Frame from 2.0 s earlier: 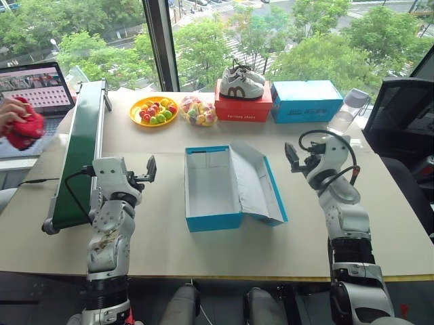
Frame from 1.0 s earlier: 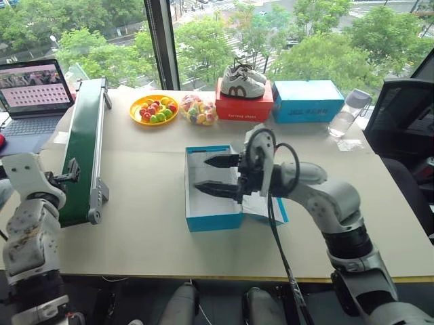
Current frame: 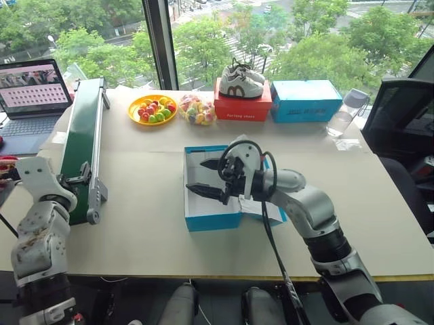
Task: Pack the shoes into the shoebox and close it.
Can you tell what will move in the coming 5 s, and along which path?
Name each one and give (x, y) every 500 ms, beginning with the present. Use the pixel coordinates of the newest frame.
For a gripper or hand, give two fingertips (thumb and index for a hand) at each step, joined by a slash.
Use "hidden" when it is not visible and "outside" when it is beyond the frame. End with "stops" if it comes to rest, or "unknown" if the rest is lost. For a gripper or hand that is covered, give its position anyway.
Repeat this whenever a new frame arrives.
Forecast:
red shoe: (5, 169) (1, 164) hidden (84, 84) (82, 96) (76, 115) (73, 134) (69, 157) (66, 181) (70, 181) (97, 157)
left gripper: (87, 162)/(47, 166) (87, 162)/(47, 166) (87, 162)/(47, 166) (87, 163)/(47, 166) (88, 161)/(48, 165) (85, 170)/(47, 166) (76, 167)/(39, 163) (72, 164)/(39, 161) (75, 171)/(53, 167) (68, 172)/(58, 169) (94, 153)/(85, 149)
right gripper: (185, 186)/(199, 163) (187, 188)/(201, 165) (187, 188)/(201, 166) (188, 188)/(202, 166) (190, 187)/(204, 167) (192, 189)/(206, 169) (194, 201)/(207, 180) (194, 201)/(208, 180) (194, 198)/(209, 179) (196, 196)/(210, 176) (198, 167)/(212, 155)
human hand: outside outside outside (92, 84)/(94, 76) (7, 158)/(6, 144) outside outside outside outside outside outside

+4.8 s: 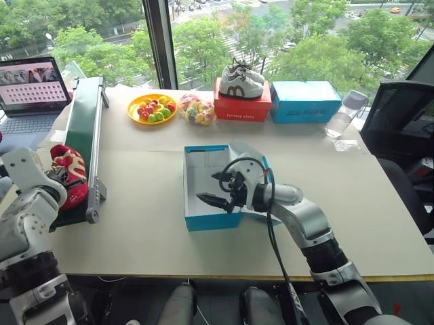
red shoe: (69, 176) (139, 129) (168, 133) (196, 136) (218, 142) (217, 158) (217, 174) (206, 181) stops
red shoe: (0, 137) (0, 136) hidden hidden hidden hidden (58, 75) (62, 75) (67, 85) (66, 100) (63, 116)
blue shoebox with hinged lid: (227, 188) (227, 188) (225, 188) (224, 188) (222, 188) (223, 185) (224, 183) (218, 189) stops
left gripper: (66, 170)/(56, 167) (135, 129)/(129, 122) (166, 131)/(157, 126) (197, 134)/(185, 130) (221, 142)/(203, 139) (203, 164)/(186, 158) (184, 187)/(169, 178) (180, 186)/(165, 177) (101, 155)/(66, 158) (80, 174)/(44, 176) (74, 181)/(37, 182)
right gripper: (196, 194)/(211, 175) (201, 127)/(214, 125) (208, 127)/(219, 125) (215, 127)/(223, 125) (218, 130)/(224, 128) (213, 147)/(219, 144) (208, 164)/(213, 161) (193, 156)/(201, 151) (169, 158)/(183, 139) (180, 176)/(195, 156) (184, 181)/(201, 162)
human hand: outside outside outside outside outside outside (62, 85)/(68, 76) (66, 83)/(72, 75) (73, 93)/(78, 84) outside outside

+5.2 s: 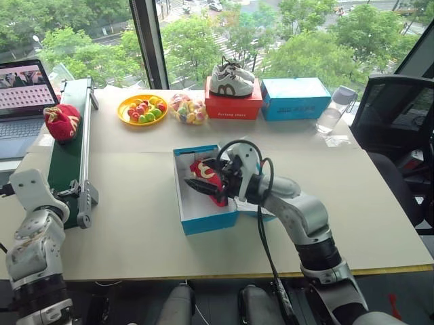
red shoe: (62, 123) (60, 144) (58, 165) (93, 155) (162, 128) (189, 131) (195, 133) (194, 131) (201, 130) (201, 156) (195, 186)
left gripper: (75, 180)/(38, 181) (79, 181)/(41, 181) (76, 183)/(42, 181) (109, 166)/(84, 162) (174, 143)/(156, 143) (198, 148)/(181, 148) (205, 154)/(187, 152) (210, 159)/(187, 155) (205, 173)/(183, 163) (181, 195)/(160, 177) (172, 202)/(151, 182)
right gripper: (184, 180)/(201, 162) (180, 196)/(193, 171) (180, 195)/(193, 170) (180, 175)/(194, 161) (185, 145)/(195, 144) (193, 141)/(200, 138) (195, 140)/(202, 137) (197, 139)/(203, 137) (204, 138)/(209, 136) (208, 161)/(212, 157) (201, 188)/(205, 183)

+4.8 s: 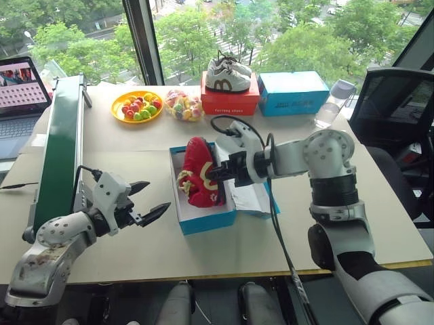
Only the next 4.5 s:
red shoe: (207, 181) (199, 186) (189, 181) (193, 182) (198, 182) (195, 182) (193, 181) (193, 181) hidden hidden
red shoe: (199, 173) (189, 205) (179, 200) (183, 201) (188, 201) (186, 201) (187, 200) (189, 200) hidden hidden
blue shoebox with hinged lid: (217, 188) (211, 194) (201, 191) (205, 191) (209, 192) (208, 187) (203, 179) (196, 179) (192, 186) (187, 193)
left gripper: (171, 202)/(151, 182) (174, 202)/(153, 181) (177, 202)/(157, 181) (179, 201)/(159, 180) (181, 199)/(162, 178) (180, 199)/(160, 178) (152, 202)/(129, 185) (129, 208)/(103, 193) (138, 208)/(113, 192) (146, 207)/(121, 190)
right gripper: (207, 175)/(211, 171) (193, 207)/(197, 201) (178, 200)/(182, 194) (205, 218)/(209, 213) (232, 236)/(235, 233) (240, 204)/(244, 201) (240, 161)/(244, 158) (212, 154)/(214, 150) (182, 174)/(181, 170) (157, 190)/(154, 186)

